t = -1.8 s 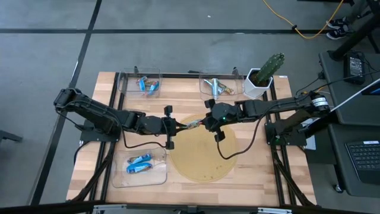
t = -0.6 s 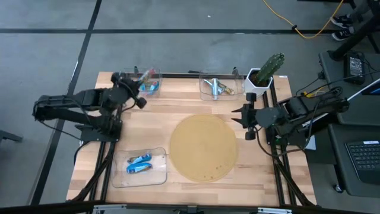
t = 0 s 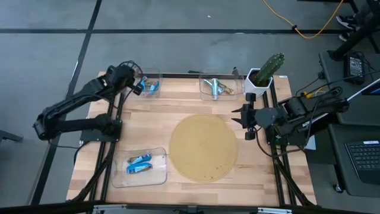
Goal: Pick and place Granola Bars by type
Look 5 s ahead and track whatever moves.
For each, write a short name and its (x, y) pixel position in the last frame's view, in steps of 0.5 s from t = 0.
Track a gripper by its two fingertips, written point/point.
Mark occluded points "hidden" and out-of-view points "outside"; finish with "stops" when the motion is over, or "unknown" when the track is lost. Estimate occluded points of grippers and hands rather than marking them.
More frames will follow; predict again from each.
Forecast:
blue wrapped granola bar: (137, 75) (137, 80) (135, 82) stops
robot's left gripper: (133, 75)/(133, 75) (133, 79)/(134, 79) (135, 80)/(135, 80) (134, 81)/(137, 83) (147, 88)/(149, 93) (154, 116)/(154, 121) (146, 118)/(144, 124) (148, 124)/(147, 130) (150, 121)/(149, 127) (149, 125)/(148, 131) (150, 125)/(149, 130)
robot's right gripper: (232, 119)/(232, 112) (231, 122)/(230, 116) (230, 122)/(230, 116) (230, 122)/(230, 116) (230, 112)/(232, 107) (228, 119)/(230, 113) (226, 126)/(227, 121) (225, 129)/(225, 123) (233, 133)/(231, 127) (248, 117)/(248, 111) (239, 131)/(239, 126)

